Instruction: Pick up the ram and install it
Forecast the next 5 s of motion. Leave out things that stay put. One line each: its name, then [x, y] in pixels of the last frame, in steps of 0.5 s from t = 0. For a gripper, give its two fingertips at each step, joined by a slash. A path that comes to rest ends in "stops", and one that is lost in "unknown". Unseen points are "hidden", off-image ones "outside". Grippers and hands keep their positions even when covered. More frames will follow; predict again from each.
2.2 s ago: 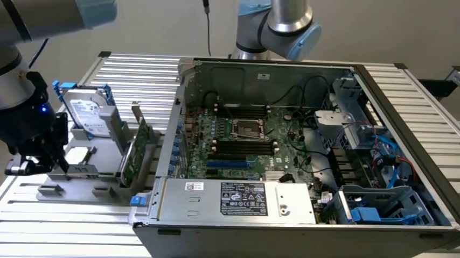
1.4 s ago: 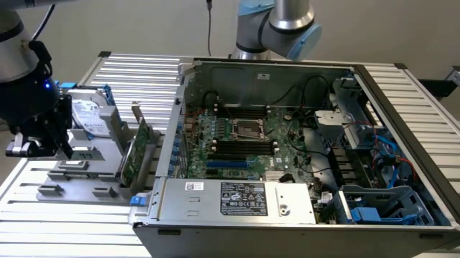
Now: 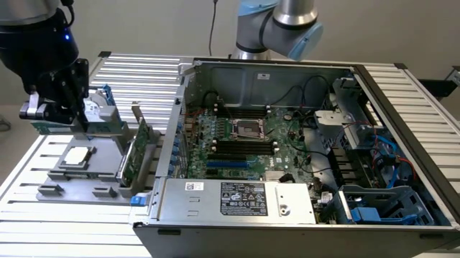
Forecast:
green RAM stick: [76, 128] [84, 120] [95, 115] [107, 112] [122, 110] [138, 109] [153, 108] [168, 106] [183, 105] [197, 104] [211, 103]
gripper: [82, 128]/[81, 130] [90, 120]/[89, 122] [101, 115]/[100, 117] [113, 111]/[112, 113] [127, 110]/[126, 112] [143, 109]/[142, 110] [158, 107]/[157, 109] [172, 106]/[172, 108] [187, 105]/[187, 106] [201, 103]/[201, 105] [215, 102]/[215, 104]

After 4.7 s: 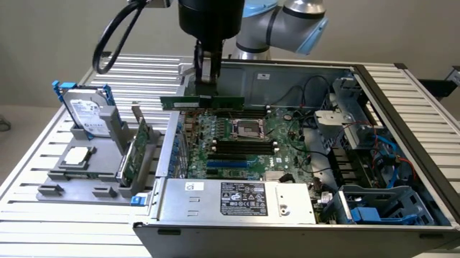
green RAM stick: [203, 103] [217, 103] [228, 102] [239, 102] [245, 104] [251, 106] [257, 108] [258, 110] [257, 112] [254, 114] [252, 117]
gripper: [207, 102]/[206, 104] [220, 102]/[220, 104] [232, 101]/[232, 103] [242, 101]/[242, 102] [251, 103]/[251, 105] [259, 106]/[259, 107] [261, 108]/[262, 109] [260, 109]/[260, 110] [258, 110]/[258, 112] [256, 113]/[257, 115] [254, 116]/[254, 117]

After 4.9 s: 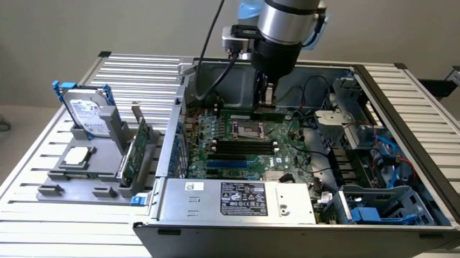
green RAM stick: [252, 116] [250, 119] [249, 121] [248, 124] [248, 126] [248, 128] stops
gripper: [255, 115]/[255, 117] [252, 118]/[252, 120] [250, 121]/[250, 122] [249, 123]/[249, 125] [249, 126]/[249, 127] [249, 127]/[250, 128] [249, 127]/[249, 128] [249, 127]/[249, 128] [249, 127]/[249, 129] [250, 129]/[250, 130] [250, 131]/[250, 132]

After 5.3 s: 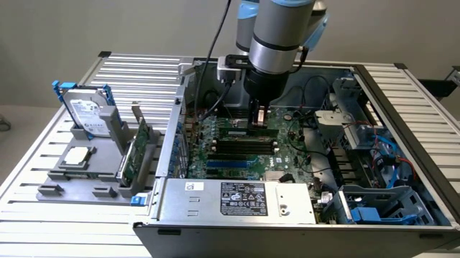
green RAM stick: [249, 133] [249, 133] [248, 135] [248, 137] [247, 139] [247, 140] [246, 142] stops
gripper: [250, 131]/[250, 133] [250, 132]/[250, 133] [250, 133]/[250, 134] [249, 135]/[250, 136] [249, 138]/[249, 139] [248, 139]/[248, 140] [248, 140]/[248, 141] [248, 141]/[249, 142] stops

